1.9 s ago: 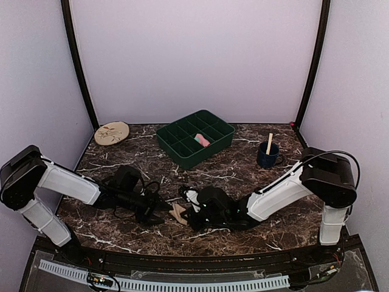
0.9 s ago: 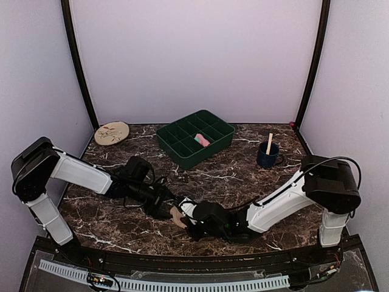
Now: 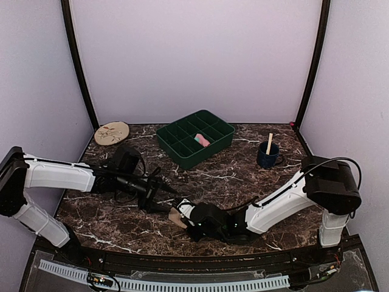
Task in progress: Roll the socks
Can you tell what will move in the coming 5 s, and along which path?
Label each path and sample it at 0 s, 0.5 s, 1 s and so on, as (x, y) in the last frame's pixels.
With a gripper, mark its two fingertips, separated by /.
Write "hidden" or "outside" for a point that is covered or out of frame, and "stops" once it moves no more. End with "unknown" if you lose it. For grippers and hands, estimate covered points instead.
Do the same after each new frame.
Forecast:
tan and olive rolled sock: (179, 217) (179, 217) (180, 217) (180, 217) (181, 217) (182, 218) (184, 220) (192, 221) (197, 221) (191, 216) (179, 188)
robot's left gripper: (170, 211)/(178, 194) (174, 213)/(182, 198) (174, 215)/(183, 199) (176, 223)/(186, 208) (180, 220)/(185, 212) (180, 223)/(189, 213) (184, 221)/(185, 220) (192, 222)/(193, 221) (195, 223)/(196, 222) (189, 218)/(190, 217) (177, 197)/(179, 196)
robot's right gripper: (182, 220)/(184, 218) (182, 220)/(184, 218) (182, 219)/(184, 217) (183, 219)/(184, 217) (184, 219)/(186, 217) (184, 220)/(186, 218) (185, 222)/(187, 220) (190, 225)/(198, 217) (201, 223)/(212, 213) (212, 212)/(224, 205) (216, 205)/(229, 198)

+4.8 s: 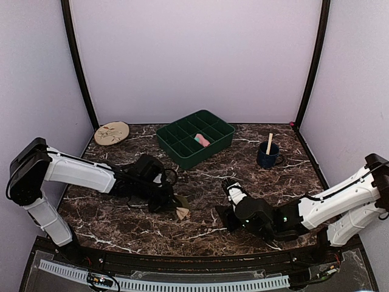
tan and olive rolled sock: (181, 207) (175, 145) (179, 138) (182, 137) (191, 138) (191, 144) (188, 147) (172, 164) (161, 168) stops
green divided tray: (195, 139) (195, 139) (195, 139) (195, 139) (195, 139) (195, 139) (194, 140) (182, 154) (174, 159) stops
pink and teal rolled sock: (202, 141) (202, 141) (202, 141) (202, 141) (202, 141) (202, 141) (199, 142) (185, 158) (175, 164) stops
robot's left gripper: (179, 206)/(180, 205) (172, 145)/(173, 143) (177, 136)/(178, 135) (181, 135)/(182, 133) (190, 137)/(191, 136) (191, 144)/(192, 142) (186, 150)/(187, 149) (174, 168)/(175, 167) (159, 173)/(161, 172) (157, 174)/(167, 169) (163, 159)/(175, 154)
robot's right gripper: (216, 206)/(229, 200) (219, 201)/(231, 195) (216, 189)/(229, 184) (215, 186)/(228, 181) (216, 182)/(228, 177) (220, 182)/(232, 178) (220, 181)/(232, 177) (221, 181)/(233, 176) (219, 179)/(232, 174) stops

